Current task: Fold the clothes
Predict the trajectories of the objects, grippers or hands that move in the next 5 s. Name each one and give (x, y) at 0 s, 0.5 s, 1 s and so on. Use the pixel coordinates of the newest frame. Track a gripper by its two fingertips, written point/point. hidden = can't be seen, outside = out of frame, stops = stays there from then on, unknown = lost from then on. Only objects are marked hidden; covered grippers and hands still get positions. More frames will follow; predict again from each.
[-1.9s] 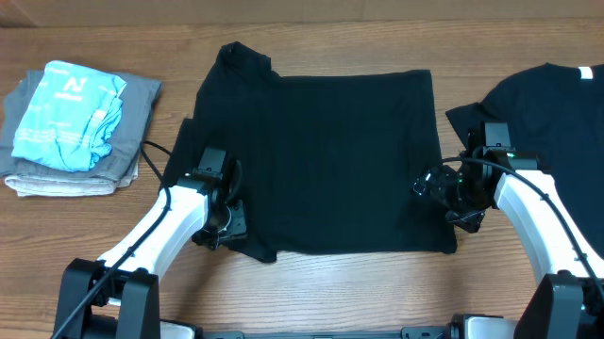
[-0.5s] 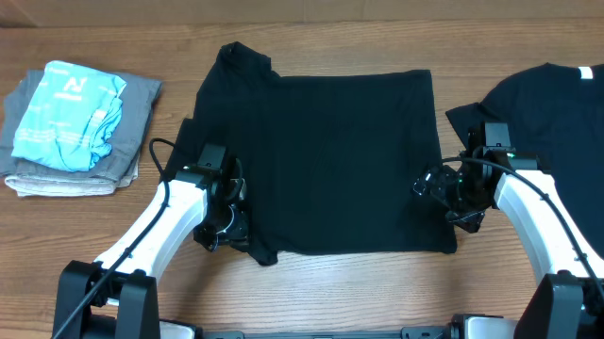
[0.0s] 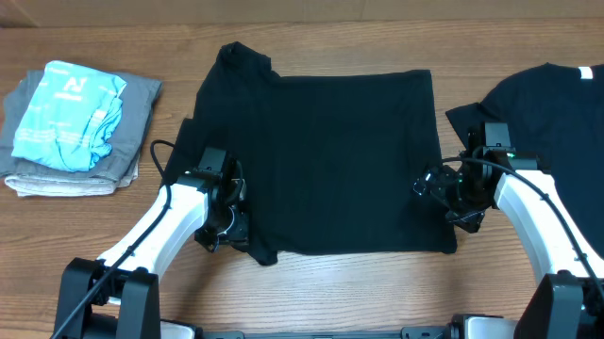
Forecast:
robot's left gripper: (229, 240)/(247, 239) (232, 239)/(241, 238) (241, 239)/(251, 238) (240, 239)/(253, 238) (238, 239)/(246, 238) (237, 242)/(242, 242) (236, 252)/(236, 252) (235, 266)/(236, 266) (216, 268)/(217, 267) (217, 268)/(218, 268) (225, 265)/(225, 265)
robot's right gripper: (411, 193)/(449, 218) (411, 193)/(449, 218) (411, 193)/(449, 218) (411, 193)/(449, 218) (411, 193)/(449, 218) (411, 193)/(449, 218) (411, 193)/(449, 218) (411, 193)/(449, 218) (412, 197)/(449, 222) (434, 225)/(464, 246) (427, 230)/(456, 251)

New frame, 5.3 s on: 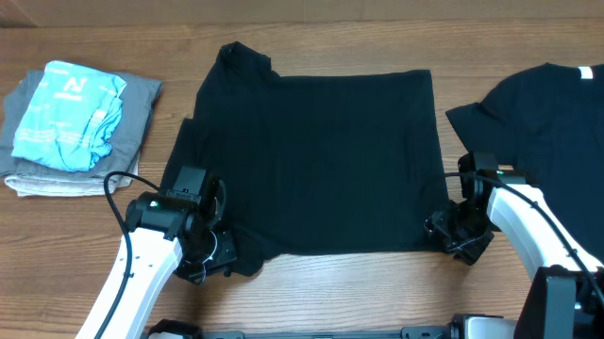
robot's left gripper: (225, 265)/(225, 265) (225, 264)/(226, 264) (225, 265)/(225, 265) (225, 265)/(225, 265) (225, 265)/(225, 265) (224, 269)/(224, 269) (215, 288)/(215, 288) (220, 267)/(221, 267) (228, 221)/(228, 221) (208, 247)/(208, 247) (194, 262)/(194, 262)
robot's right gripper: (430, 238)/(456, 258) (430, 239)/(453, 257) (435, 236)/(456, 255) (444, 238)/(466, 259) (442, 237)/(458, 254) (445, 249)/(445, 249) (452, 253)/(452, 253) (464, 233)/(464, 233) (465, 216)/(466, 216) (465, 229)/(465, 229) (464, 240)/(464, 240)

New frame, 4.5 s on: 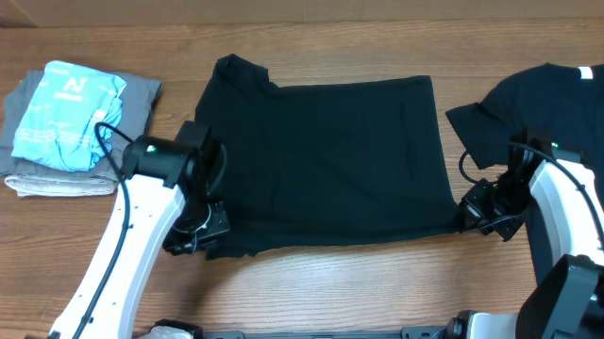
black T-shirt with white lettering: (310, 162) (310, 164) (310, 163) (308, 154) (305, 150) stops
robot's left gripper: (208, 247)/(208, 247) (194, 262)/(194, 262) (203, 238)/(203, 238) (198, 208)/(199, 208) (204, 179)/(204, 178) (203, 166)/(204, 166) (203, 159)/(203, 159) (207, 151)/(214, 148) (199, 158)/(206, 156) (184, 201)/(185, 201) (187, 207)/(187, 207)
robot's right gripper: (465, 229)/(465, 229) (464, 240)/(464, 240) (467, 226)/(467, 226) (455, 196)/(455, 196) (446, 172)/(446, 172) (437, 162)/(437, 162) (431, 164)/(431, 164) (427, 152)/(436, 159) (427, 158)/(446, 170) (435, 180)/(435, 180) (432, 195)/(432, 195)

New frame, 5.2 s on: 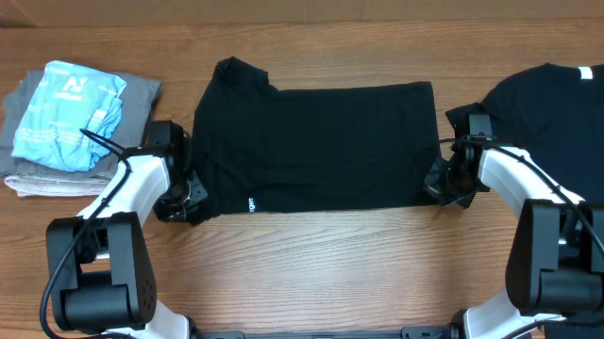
black T-shirt with white lettering: (304, 148) (310, 153) (313, 158) stops
robot's left gripper: (186, 209)/(186, 209) (179, 209)/(179, 209) (170, 168)/(170, 168) (98, 146)/(139, 112) stops
robot's right gripper: (432, 196)/(432, 196) (444, 209)/(444, 209) (445, 173)/(450, 175) (312, 174)/(325, 169) (250, 187)/(264, 176) (249, 189)/(264, 177) (250, 192)/(265, 180) (248, 195)/(265, 182) (246, 200)/(261, 183) (251, 204)/(265, 186) (259, 190)/(259, 190)

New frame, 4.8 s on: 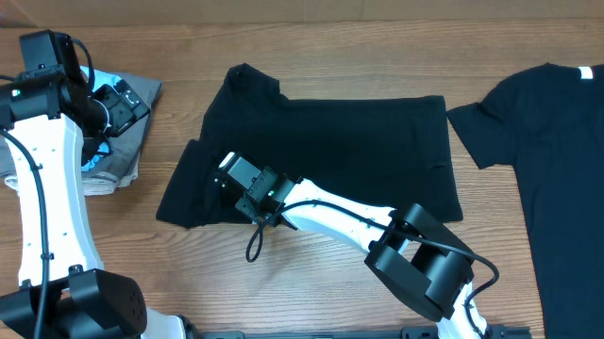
robot's right gripper: (257, 195)/(260, 192) (271, 174)/(271, 174) (274, 160)/(274, 160) (279, 151)/(279, 151) (278, 154)/(288, 147) (274, 152)/(279, 149) (256, 157)/(256, 157) (246, 167)/(246, 167) (245, 168)/(245, 168) (252, 152)/(253, 152) (263, 142)/(272, 140)

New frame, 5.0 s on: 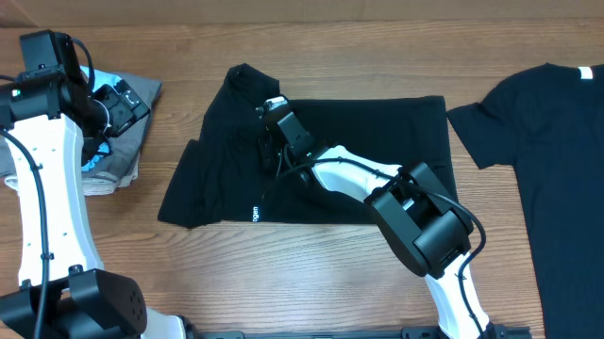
black T-shirt with white lettering: (313, 158) (313, 158) (313, 158) (313, 158) (313, 158) (313, 158) (313, 158) (313, 158) (313, 158) (302, 159) (299, 159)
robot's left gripper: (98, 146)/(139, 112) (98, 146)/(139, 112) (98, 146)/(139, 112) (93, 130)/(133, 96) (113, 142)/(156, 113) (159, 160)/(196, 139) (167, 177)/(168, 177) (181, 197)/(181, 197) (186, 200)/(186, 200) (166, 191)/(166, 191) (165, 180)/(165, 180)
robot's right gripper: (263, 142)/(272, 140) (312, 107)/(342, 103) (396, 136)/(445, 146) stops

